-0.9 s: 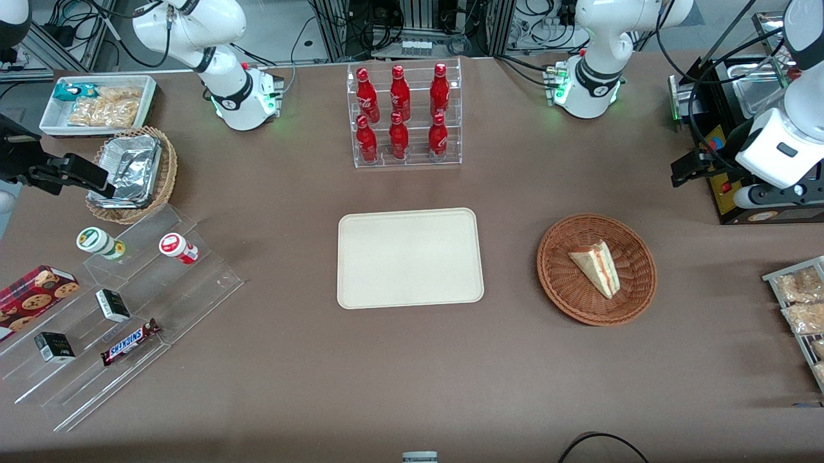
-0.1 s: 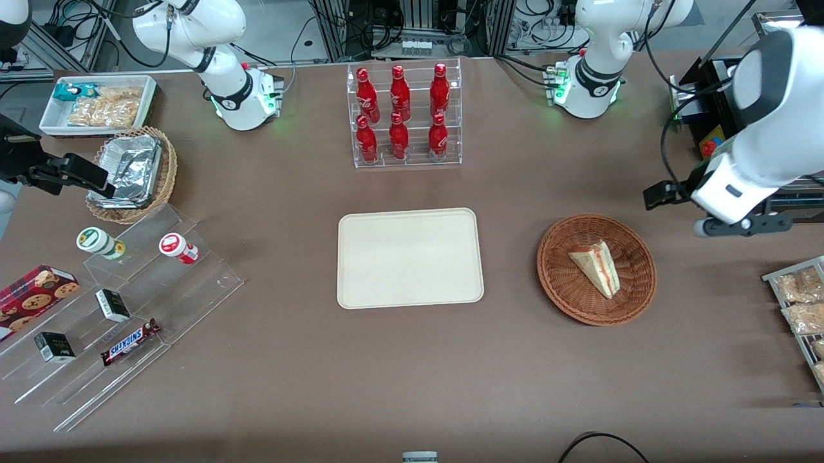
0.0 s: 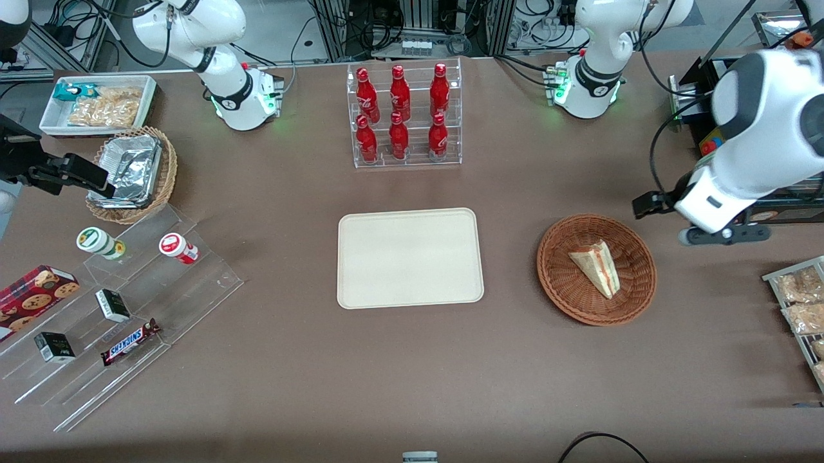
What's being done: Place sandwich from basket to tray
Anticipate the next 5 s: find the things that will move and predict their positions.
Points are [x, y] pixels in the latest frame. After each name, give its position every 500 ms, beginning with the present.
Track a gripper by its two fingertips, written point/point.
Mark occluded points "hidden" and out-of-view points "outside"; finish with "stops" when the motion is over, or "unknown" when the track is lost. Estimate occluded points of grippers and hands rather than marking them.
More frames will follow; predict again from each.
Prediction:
triangular sandwich: [596, 268] [596, 268] [596, 268] [596, 268] [596, 268] [596, 266] [593, 259] [563, 261] [497, 268] [441, 265] [418, 260]
gripper: [638, 215]/[682, 213] [602, 239]/[640, 238] [592, 249]/[626, 238] [586, 259]/[613, 240] [583, 265]/[608, 244] [585, 264]/[600, 252] [592, 256]/[597, 252] [564, 242]/[570, 239] [487, 257]/[493, 255] [435, 245]/[441, 244] [414, 243]/[420, 242]

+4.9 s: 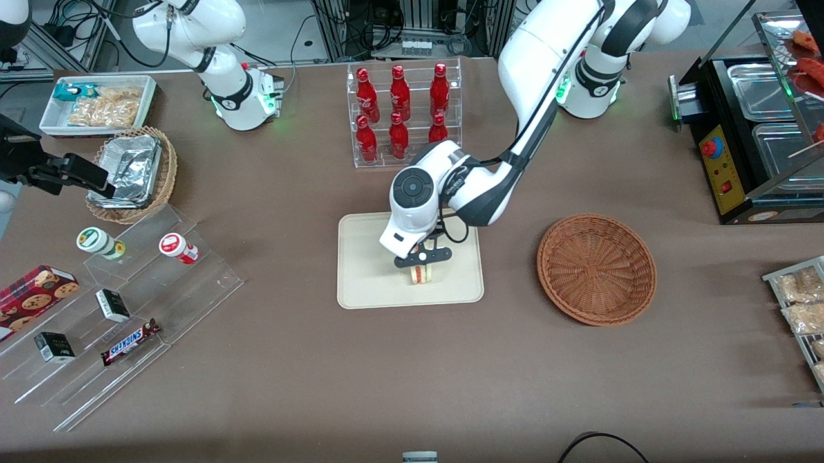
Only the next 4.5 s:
gripper: [416, 243]/[422, 242] [411, 244]/[417, 243] [406, 246]/[414, 244] [390, 247]/[421, 242] [391, 229]/[428, 223] [427, 219]/[467, 212] [493, 230]/[535, 219] [556, 228]/[600, 219] [619, 206]/[666, 199] [682, 172]/[735, 167]

